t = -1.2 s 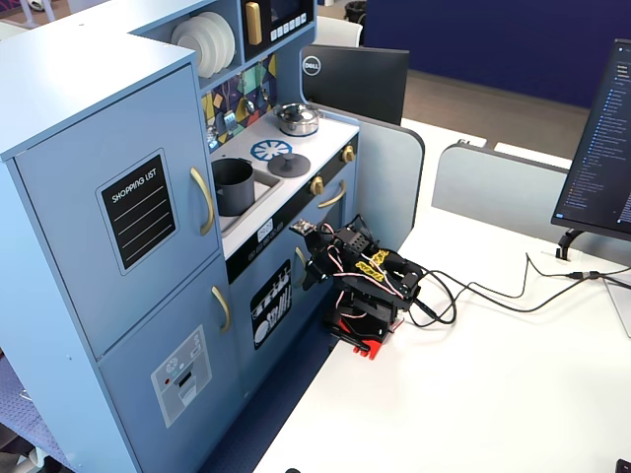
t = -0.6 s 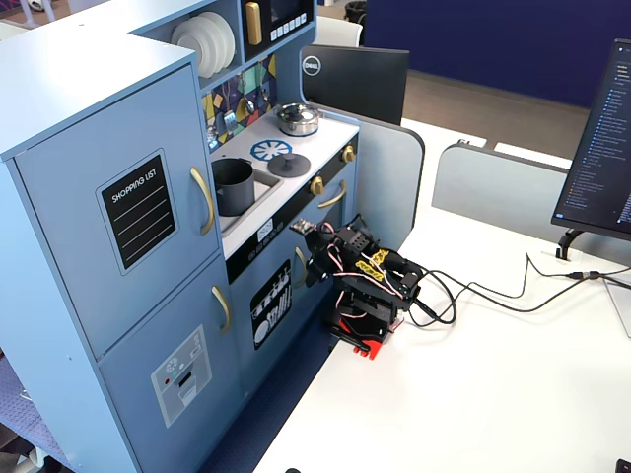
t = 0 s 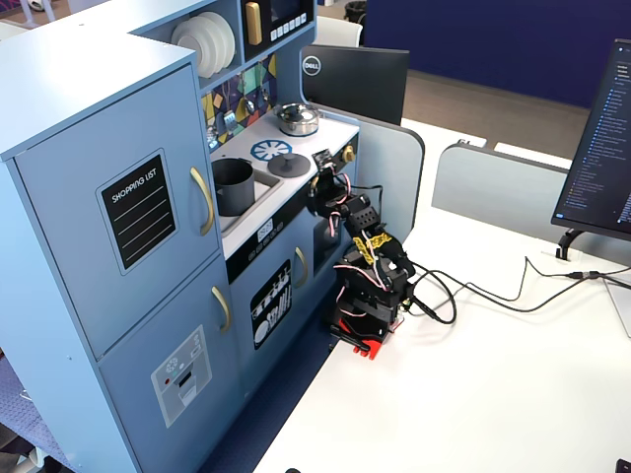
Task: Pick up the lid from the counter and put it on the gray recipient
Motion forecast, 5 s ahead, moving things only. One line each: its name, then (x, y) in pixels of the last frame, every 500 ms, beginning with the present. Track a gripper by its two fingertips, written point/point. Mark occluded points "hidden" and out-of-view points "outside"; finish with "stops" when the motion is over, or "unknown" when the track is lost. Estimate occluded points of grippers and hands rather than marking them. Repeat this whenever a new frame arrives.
gray pot lid: (289, 166) (289, 166) (289, 166) (289, 166) (289, 166) (289, 166) (288, 164) (278, 152) (258, 143) (246, 153) (234, 163)
black robot gripper: (309, 208)/(313, 206) (298, 189)/(303, 186) (287, 169)/(293, 166) (281, 164)/(291, 161) (275, 163)/(291, 159) (277, 162)/(291, 159) (282, 159)/(290, 157) (272, 147)/(279, 145) (253, 141)/(259, 136) (240, 151)/(246, 146) (226, 162)/(233, 157)

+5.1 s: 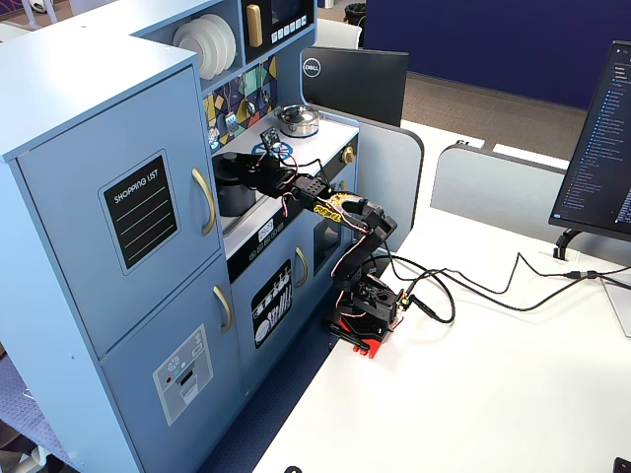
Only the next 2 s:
black robot gripper: (224, 164)/(231, 159) (221, 172)/(232, 162) (229, 185)/(243, 172) (275, 224)/(283, 217) (293, 275)/(296, 271)

